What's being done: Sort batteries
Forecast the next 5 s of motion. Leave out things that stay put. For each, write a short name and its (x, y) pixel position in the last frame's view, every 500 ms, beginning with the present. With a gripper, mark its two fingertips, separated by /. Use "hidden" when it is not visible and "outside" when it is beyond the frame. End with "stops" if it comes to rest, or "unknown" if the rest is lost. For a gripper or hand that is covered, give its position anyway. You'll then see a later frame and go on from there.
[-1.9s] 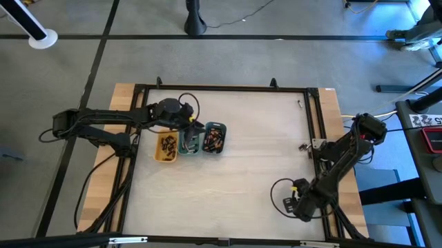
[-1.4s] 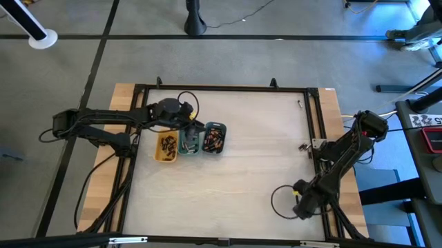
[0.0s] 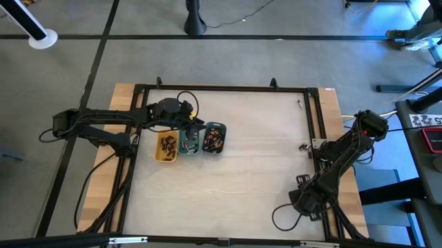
silver battery: hidden hidden hidden hidden hidden (262, 189) (237, 171) (221, 153) hidden hidden hidden
robot's left gripper: (204, 123)/(206, 127) (204, 123)/(207, 126) (204, 123)/(207, 126) (204, 124)/(207, 127) (206, 124)/(208, 128) (208, 125)/(210, 129) (209, 137)/(207, 142) (212, 144)/(209, 149) (217, 138)/(215, 144) stops
robot's right gripper: (309, 209)/(305, 198) (313, 211)/(306, 201) (312, 209)/(304, 200) (307, 206)/(306, 204) (302, 209)/(302, 208) (270, 195)/(270, 194) (238, 173)/(238, 173) (221, 155)/(221, 154) (218, 149)/(218, 148) (216, 142)/(216, 141) (215, 139)/(215, 138)

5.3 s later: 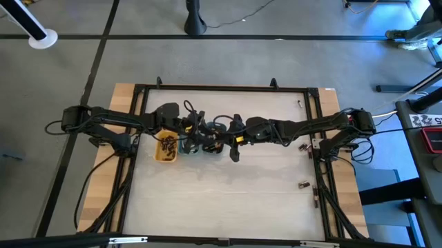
robot's left gripper: (218, 136)/(216, 142) (217, 137)/(217, 138) (217, 134)/(217, 135) (209, 130)/(209, 130) (191, 133)/(191, 133) (189, 128)/(192, 130) (196, 121)/(198, 125) (201, 125)/(201, 129) (203, 125)/(203, 129) (206, 116)/(208, 119) (206, 115)/(208, 118)
robot's right gripper: (215, 138)/(215, 138) (214, 138)/(215, 137) (215, 140)/(216, 135) (236, 136)/(240, 125) (248, 136)/(253, 126) (248, 137)/(252, 126) (254, 151)/(258, 143) (284, 178)/(290, 170) (305, 191)/(308, 181) (308, 190)/(309, 181) (305, 188)/(306, 182)

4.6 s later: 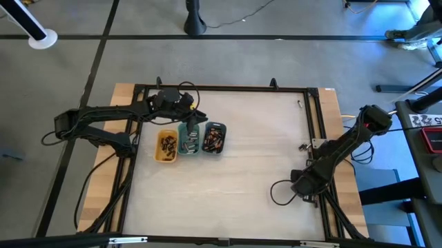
robot's left gripper: (206, 116)/(208, 119) (206, 115)/(208, 118) (206, 116)/(208, 119) (206, 119)/(208, 122) (209, 127)/(210, 131) (223, 130)/(222, 133) (229, 126)/(228, 128) (234, 123)/(233, 126) (240, 125)/(239, 128) stops
robot's right gripper: (307, 189)/(308, 179) (305, 188)/(305, 183) (290, 191)/(290, 190) (278, 188)/(278, 187) (253, 167)/(254, 166) (240, 137)/(240, 136) (236, 131)/(236, 130) stops

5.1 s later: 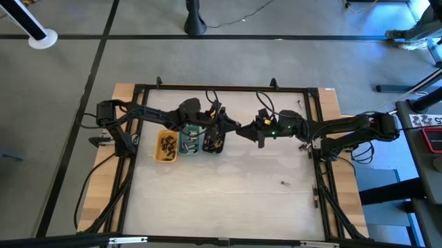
black and copper battery: (238, 127) hidden hidden hidden hidden (215, 136) stops
silver battery: (286, 183) (286, 183) (286, 183) (286, 183) (286, 183) (286, 183) hidden hidden hidden (244, 155) (231, 126)
robot's left gripper: (241, 126)/(241, 127) (230, 125)/(230, 126) (215, 135)/(216, 136) (214, 134)/(218, 137) (219, 120)/(222, 125) (218, 114)/(220, 120) (216, 112)/(219, 119) (216, 112)/(219, 119) (217, 113)/(219, 120) (215, 110)/(214, 114) (221, 117)/(219, 120)
robot's right gripper: (236, 133)/(236, 130) (245, 130)/(247, 126) (247, 127)/(249, 123) (247, 124)/(250, 120) (249, 143)/(250, 140) (275, 184)/(278, 180) (288, 187)/(291, 182) (285, 182)/(287, 179) (273, 181)/(274, 180) (241, 159)/(242, 159) (228, 130)/(229, 130)

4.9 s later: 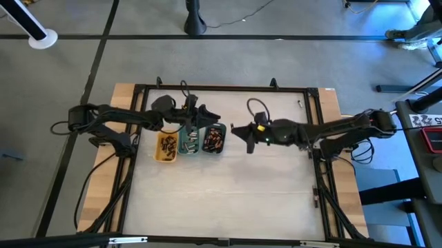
robot's left gripper: (220, 117)/(218, 121) (230, 117)/(228, 120) (231, 118)/(230, 121) (231, 120)/(231, 122) (232, 120)/(231, 123) (232, 117)/(231, 122) (231, 119)/(231, 124) (231, 122)/(231, 122) (227, 118)/(227, 118) (190, 134)/(191, 135) (189, 133)/(191, 136)
robot's right gripper: (231, 132)/(231, 132) (226, 124)/(226, 123) (226, 122)/(226, 121) (226, 125)/(226, 125) (225, 128)/(225, 127) (226, 128)/(226, 127) (226, 126)/(226, 126) (226, 127)/(226, 126) (230, 130)/(232, 124) (240, 125)/(244, 120) (240, 125)/(244, 118)

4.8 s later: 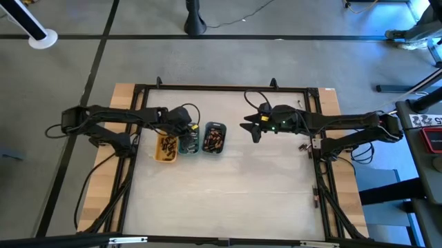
robot's left gripper: (190, 134)/(190, 135) (191, 131)/(195, 135) (198, 126)/(201, 130) (199, 125)/(202, 129) (199, 125)/(202, 129) (199, 125)/(202, 129) (202, 123)/(205, 127) (209, 126)/(209, 131) (206, 128)/(206, 133) (206, 125)/(207, 130) (207, 115)/(208, 120)
robot's right gripper: (240, 125)/(244, 118) (240, 125)/(244, 119) (240, 125)/(244, 119) (240, 124)/(244, 118) (240, 124)/(244, 118) (240, 124)/(244, 118) (239, 124)/(243, 117) (243, 140)/(248, 134) (284, 158)/(290, 151) (301, 188)/(305, 180) (314, 205)/(318, 193)

